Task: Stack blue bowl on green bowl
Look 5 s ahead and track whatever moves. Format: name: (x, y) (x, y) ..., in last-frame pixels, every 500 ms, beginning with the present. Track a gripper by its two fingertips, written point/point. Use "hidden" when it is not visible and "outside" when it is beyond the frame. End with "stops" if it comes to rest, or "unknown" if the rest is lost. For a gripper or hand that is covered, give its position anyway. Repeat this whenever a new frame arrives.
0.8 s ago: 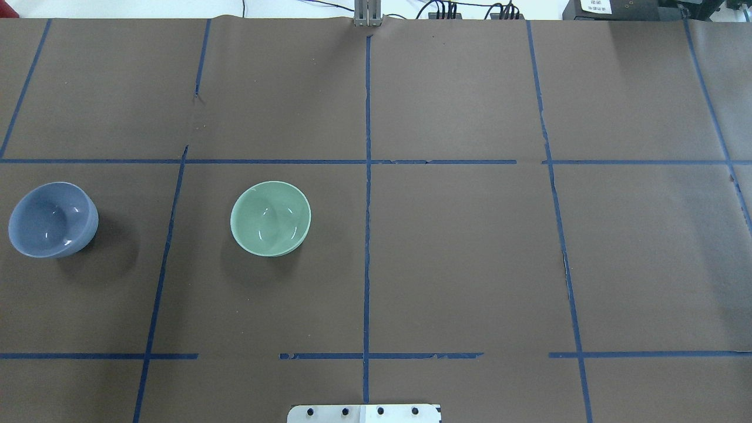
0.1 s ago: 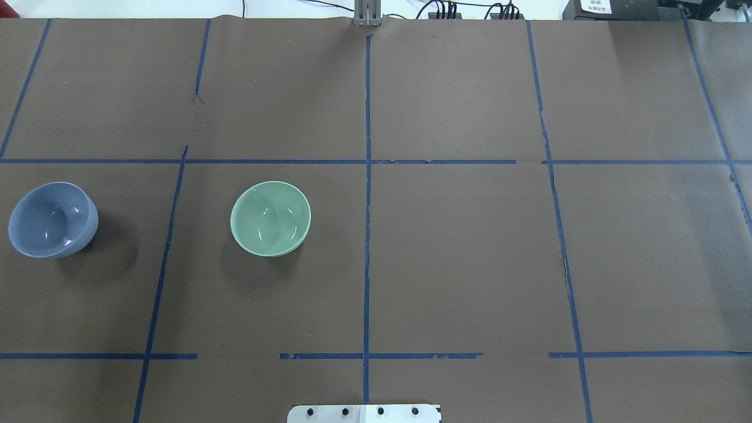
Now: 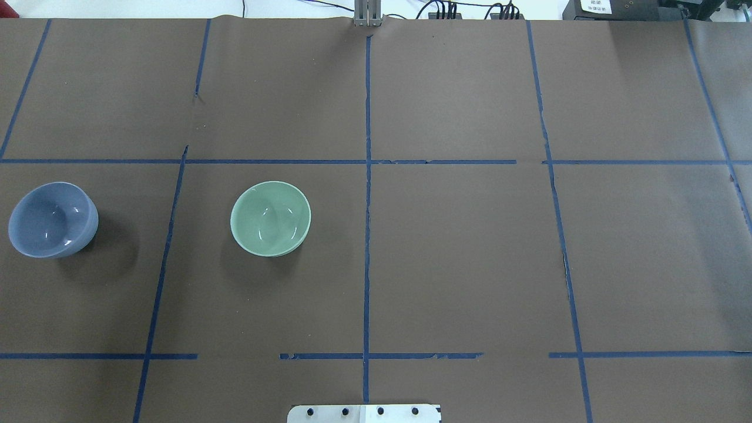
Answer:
blue bowl: (53, 220) (53, 220) (53, 220) (51, 221) (73, 208) (124, 177) (203, 177) (255, 196) (269, 207) (270, 214) (270, 216)
black robot gripper: outside outside outside outside (38, 209)/(32, 214) (85, 184)/(80, 189) (165, 188)/(159, 193) (219, 211)/(214, 216) (235, 224)/(229, 229) (236, 231)/(230, 236) (237, 231)/(226, 239)

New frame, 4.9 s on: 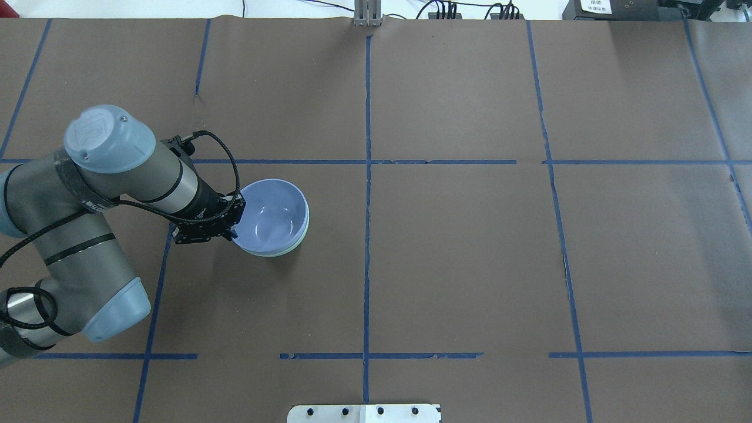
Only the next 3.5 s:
black robot gripper: (236, 234)/(230, 239) (240, 219)/(206, 239) outside outside outside outside outside outside

